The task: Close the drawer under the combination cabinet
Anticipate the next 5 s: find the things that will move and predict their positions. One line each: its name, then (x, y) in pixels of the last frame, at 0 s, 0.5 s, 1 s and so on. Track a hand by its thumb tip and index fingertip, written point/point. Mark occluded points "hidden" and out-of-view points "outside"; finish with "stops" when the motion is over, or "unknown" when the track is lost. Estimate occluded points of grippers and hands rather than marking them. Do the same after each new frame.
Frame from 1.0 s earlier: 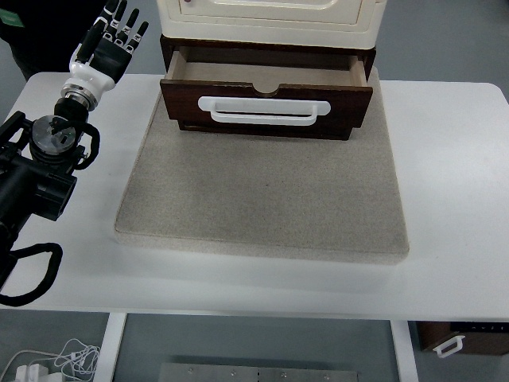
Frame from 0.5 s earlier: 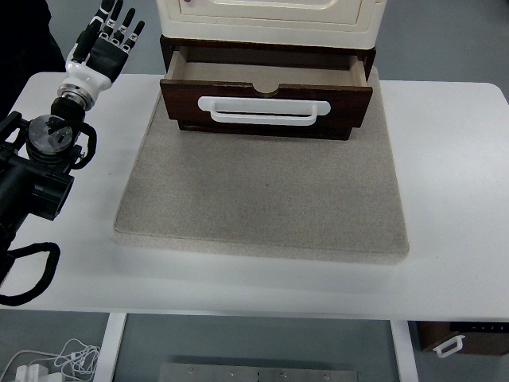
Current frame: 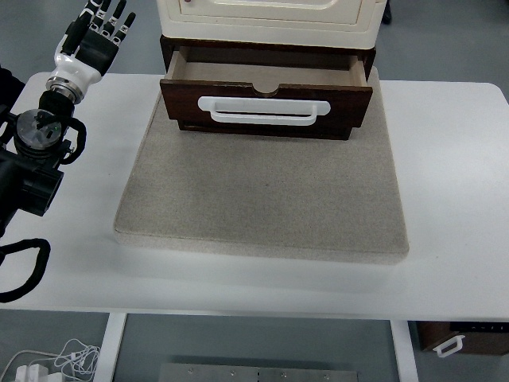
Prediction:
black and white robot hand: (87, 14)/(99, 0) (86, 13)/(98, 0) outside outside (240, 103)/(291, 9) (247, 219)/(309, 150) (245, 213)/(292, 158) (242, 191)/(280, 138) (250, 172)/(290, 117) (254, 158)/(295, 102) (243, 151)/(279, 97)

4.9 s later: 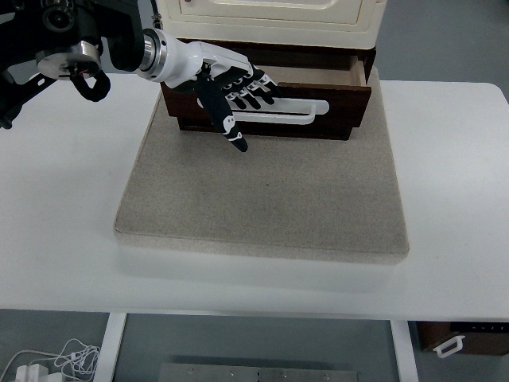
black and white robot hand: (245, 150)/(282, 95) (236, 152)/(270, 100) (245, 148)/(275, 99) (249, 144)/(277, 97) (245, 137)/(271, 92) (240, 129)/(263, 90) (243, 126)/(264, 86) (251, 122)/(270, 79) (260, 118)/(278, 70) (277, 108)/(303, 61) (341, 22)/(362, 0)

